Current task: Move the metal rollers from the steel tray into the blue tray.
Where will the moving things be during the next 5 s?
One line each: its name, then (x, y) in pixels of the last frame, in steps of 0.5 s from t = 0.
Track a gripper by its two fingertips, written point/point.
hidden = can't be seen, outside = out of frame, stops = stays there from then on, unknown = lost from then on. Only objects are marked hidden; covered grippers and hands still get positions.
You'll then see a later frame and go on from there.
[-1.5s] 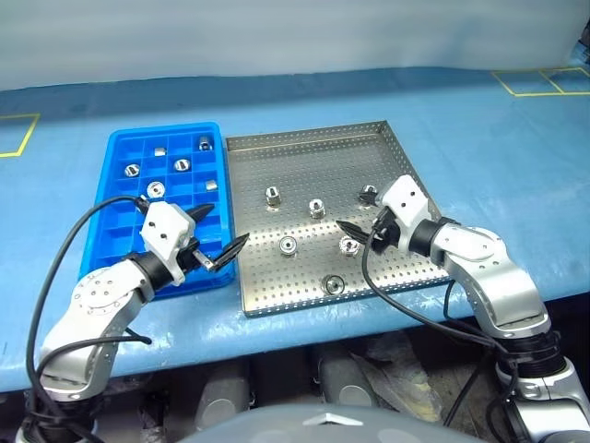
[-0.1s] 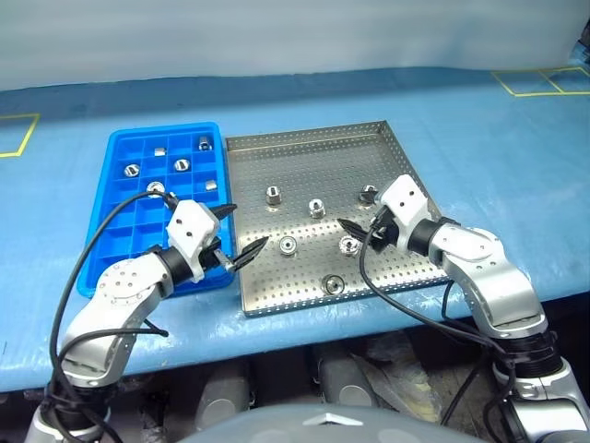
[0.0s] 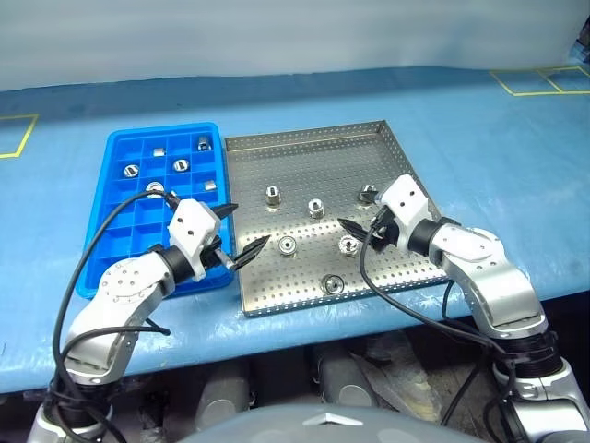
metal roller: (287, 246) (280, 246) (274, 246) (270, 246) (270, 247) (260, 236) (229, 204) (101, 211) (120, 201) (128, 207) (125, 213)
metal roller: (273, 196) (264, 196) (256, 197) (252, 197) (251, 197) (251, 197) (252, 197) (269, 196) (280, 196) (280, 196) (275, 196)
metal roller: (316, 209) (308, 208) (300, 207) (296, 207) (295, 207) (295, 207) (295, 207) (313, 208) (324, 209) (323, 209) (319, 209)
metal roller: (348, 246) (341, 244) (334, 242) (330, 241) (329, 240) (329, 240) (330, 240) (345, 244) (356, 249) stops
metal roller: (333, 285) (327, 283) (321, 281) (318, 280) (317, 280) (317, 280) (317, 280) (331, 284) (339, 286) stops
perforated steel tray: (332, 214) (323, 214) (315, 213) (311, 213) (310, 213) (310, 213) (311, 213) (327, 213) (339, 215) (339, 215) (334, 215)
left gripper: (239, 205)/(271, 235) (248, 210)/(278, 240) (257, 216)/(285, 245) (260, 226)/(285, 252) (262, 234)/(281, 251) (252, 225)/(266, 234) (222, 194)/(237, 200) (90, 209)/(109, 208) (109, 201)/(126, 197) (106, 201)/(136, 200) (148, 188)/(187, 190)
right gripper: (337, 219)/(360, 194) (340, 219)/(363, 195) (342, 219)/(367, 195) (343, 219)/(368, 195) (342, 218)/(368, 193) (341, 216)/(368, 191) (339, 212)/(365, 187) (322, 215)/(345, 188) (316, 219)/(339, 193) (320, 218)/(343, 192) (325, 218)/(349, 192)

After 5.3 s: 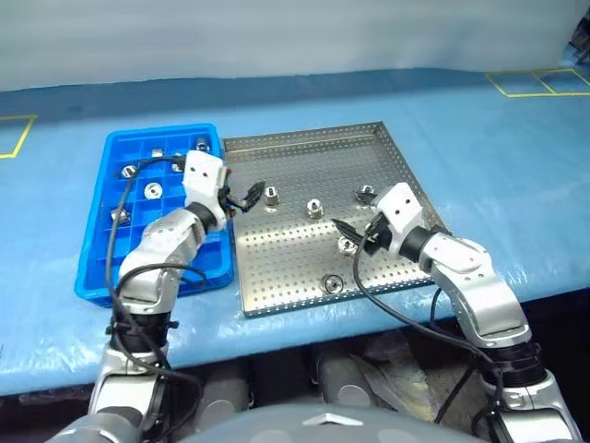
metal roller: (121, 216) (103, 227) (86, 237) (86, 237) (86, 237) (86, 237) (86, 237) (86, 237) (113, 219) (125, 213) (124, 214)
metal roller: (271, 196) hidden hidden (249, 196) (251, 196) (252, 197) (237, 181) (184, 186) (118, 232) (111, 251) (108, 265)
metal roller: (314, 209) (301, 208) (288, 207) (288, 207) (288, 207) (288, 207) (288, 207) (293, 207) (309, 208) (318, 209) (317, 209)
metal roller: (348, 246) (335, 242) (323, 239) (323, 239) (323, 239) (323, 239) (323, 239) (327, 240) (342, 244) (351, 248) (350, 247)
metal roller: (333, 284) (322, 282) (312, 279) (312, 279) (313, 279) (313, 279) (313, 279) (316, 279) (328, 283) (335, 285) (334, 285)
perforated steel tray: (330, 214) (316, 214) (302, 214) (303, 214) (303, 214) (303, 214) (303, 214) (308, 214) (324, 213) (333, 215) (332, 215)
left gripper: (226, 173)/(265, 182) (230, 179)/(267, 190) (235, 185)/(270, 197) (234, 190)/(266, 203) (239, 193)/(265, 204) (244, 194)/(262, 201) (228, 179)/(247, 184) (174, 186)/(197, 190) (105, 232)/(131, 236) (98, 252)/(125, 256) (146, 239)/(172, 246)
right gripper: (331, 219)/(356, 193) (336, 220)/(362, 195) (341, 221)/(369, 197) (340, 218)/(368, 195) (340, 218)/(368, 195) (340, 218)/(367, 194) (336, 219)/(363, 195) (328, 221)/(354, 195) (317, 221)/(341, 196) (316, 221)/(339, 195) (322, 219)/(347, 194)

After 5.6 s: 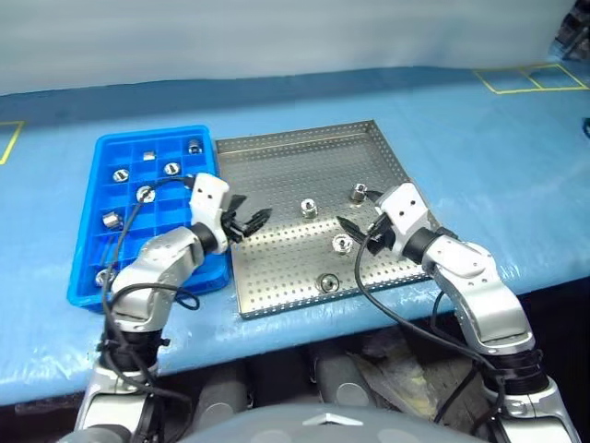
metal roller: (112, 221) (79, 242) (74, 246) (74, 246) (74, 246) (77, 243) hidden (118, 218) hidden hidden hidden
metal roller: (105, 278) (80, 306) (76, 311) (76, 309) (76, 308) hidden hidden hidden hidden hidden hidden
metal roller: (309, 208) (283, 208) (281, 206) (277, 204) (236, 190) (164, 185) (115, 224) (134, 227) (149, 227) (152, 226) (145, 229)
metal roller: (342, 244) (318, 239) (314, 238) (314, 238) (315, 238) (318, 238) (339, 243) stops
metal roller: (328, 283) (308, 279) (305, 279) (305, 279) (306, 279) (309, 279) (326, 282) stops
perforated steel tray: (324, 214) (298, 215) (293, 215) (293, 215) (294, 215) (297, 214) (322, 213) stops
left gripper: (246, 196)/(272, 209) (267, 198)/(289, 214) (270, 202)/(293, 217) (269, 199)/(285, 209) (227, 186)/(244, 193) (153, 184)/(175, 188) (104, 225)/(129, 228) (122, 227)/(146, 231) (120, 231)/(165, 234) (134, 212)/(177, 215) (128, 218)/(166, 221)
right gripper: (336, 216)/(363, 192) (335, 227)/(361, 203) (334, 228)/(360, 204) (334, 228)/(360, 204) (330, 228)/(355, 203) (324, 227)/(348, 201) (318, 228)/(341, 202) stops

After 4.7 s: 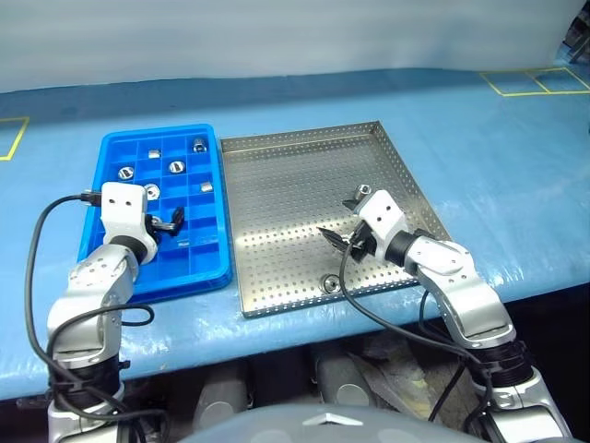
metal roller: hidden hidden (118, 218) (84, 241) (66, 252) (87, 236) (100, 227) (102, 226) (108, 223) (135, 209) (150, 200)
metal roller: hidden hidden hidden (65, 319) (70, 314) (87, 297) (98, 287) (100, 285) (104, 282) (126, 265) (139, 255)
metal roller: (153, 225) (140, 232) hidden (100, 273) (105, 269) (124, 256) (135, 248) (137, 246) hidden (165, 232) (177, 225)
metal roller: (346, 245) (342, 244) (346, 245) (322, 240) (310, 238) (325, 240) (333, 242) (329, 231) (290, 186) (203, 187) (211, 196)
metal roller: (331, 284) (328, 283) (331, 284) (311, 280) (301, 278) (313, 280) (321, 281) (322, 281) (325, 282) (337, 289) hidden
perforated steel tray: (328, 214) (324, 214) (328, 214) (301, 216) (287, 216) (305, 214) (315, 214) (316, 214) (321, 215) (343, 217) (360, 220)
left gripper: (139, 205)/(182, 208) (120, 227)/(155, 230) (150, 195)/(193, 200) (222, 181)/(258, 200) (246, 202)/(277, 229) (233, 211)/(266, 237) (227, 208)/(261, 233) (220, 210)/(255, 234) (196, 223)/(235, 246) (198, 233)/(238, 253) (197, 243)/(239, 261)
right gripper: (317, 227)/(342, 201) (320, 227)/(343, 202) (320, 226)/(343, 200) (328, 238)/(354, 213) (318, 238)/(344, 216) (306, 237)/(328, 216) (310, 243)/(331, 225) (315, 236)/(336, 222) (276, 192)/(299, 176) (193, 196)/(213, 177) (203, 206)/(221, 186)

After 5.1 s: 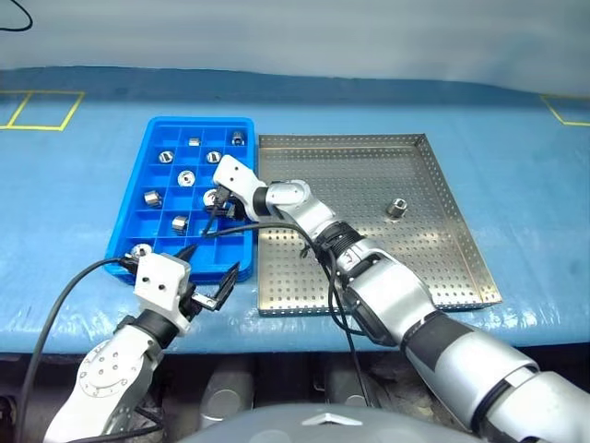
metal roller: (153, 198) (162, 194) (171, 190) (172, 189) (152, 198) (132, 208) (128, 209) (130, 208) (132, 207) (135, 207) (138, 205)
metal roller: (141, 253) (149, 247) (156, 241) (157, 240) (140, 252) (124, 263) (121, 265) (122, 264) (124, 263) (126, 262) (129, 259)
metal roller: (180, 223) (187, 220) (195, 216) (196, 216) (178, 224) (161, 232) (158, 233) (160, 232) (162, 231) (163, 230) (166, 229)
metal roller: (213, 198) (215, 194) (217, 190) (219, 187) hidden hidden hidden hidden (192, 205) (194, 204) (197, 202)
perforated steel tray: (363, 221) (371, 223) (378, 226) (379, 226) (360, 222) (340, 218) (336, 216) (338, 215) (339, 213) (339, 209) (343, 210)
left gripper: (196, 245)/(240, 262) (193, 250)/(237, 265) (188, 255)/(234, 268) (190, 254)/(236, 266) (213, 230)/(256, 248) (237, 206)/(275, 230) (247, 200)/(283, 226) (245, 202)/(280, 228) (242, 204)/(278, 230) (240, 206)/(276, 231) (235, 207)/(272, 230)
right gripper: (205, 208)/(222, 188) (206, 203)/(224, 185) (208, 199)/(226, 181) (217, 197)/(237, 178) (256, 201)/(278, 178) (294, 204)/(320, 178) (325, 217)/(350, 203) (337, 244)/(356, 259) (339, 252)/(355, 285) (328, 232)/(345, 263) (327, 244)/(343, 276)

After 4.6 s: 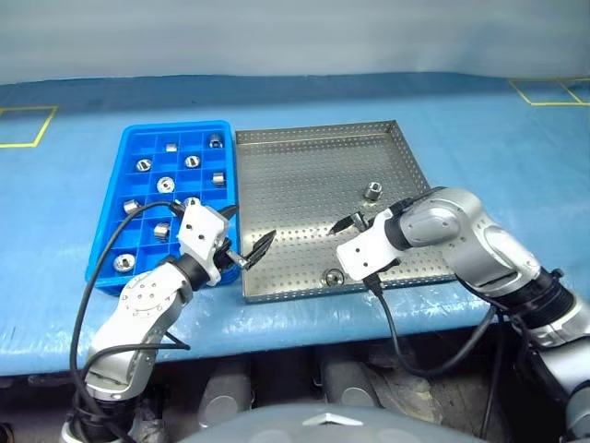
metal roller: (132, 207) (139, 204) (142, 202) (142, 202) (139, 204) (147, 200) (152, 197) (153, 197) (155, 196) (157, 195) (148, 200)
metal roller: (124, 263) (130, 258) (133, 258) (132, 258) (129, 259) hidden hidden hidden (143, 248) hidden hidden
metal roller: (161, 231) (168, 229) (171, 228) (170, 228) hidden (180, 222) (179, 222) (179, 221) (181, 221) (182, 220) (175, 224)
metal roller: (192, 204) (198, 202) (202, 201) (201, 201) (198, 202) (205, 200) (210, 198) (211, 198) (212, 197) (214, 197) (206, 200)
metal roller: (334, 278) (336, 281) (326, 284) (322, 283) (295, 223) (244, 199) (209, 217) (200, 235) (196, 242) (202, 246) (206, 248)
perforated steel tray: (338, 209) (345, 210) (348, 217) (348, 217) (344, 216) (352, 217) (358, 218) (359, 218) (361, 219) (363, 219) (353, 218)
left gripper: (238, 206)/(276, 230) (234, 207)/(271, 230) (231, 207)/(268, 231) (230, 208)/(267, 231) (209, 214)/(248, 235) (178, 223)/(221, 243) (164, 230)/(210, 248) (163, 236)/(209, 252) (158, 245)/(205, 259) (181, 226)/(225, 245) (208, 213)/(249, 235)
right gripper: (328, 233)/(344, 264) (326, 247)/(343, 279) (313, 264)/(331, 294) (313, 277)/(324, 293) (289, 216)/(297, 233) (241, 190)/(245, 209) (207, 207)/(209, 227) (198, 226)/(201, 245) (194, 232)/(198, 253) (248, 175)/(265, 169) (314, 160)/(338, 142)

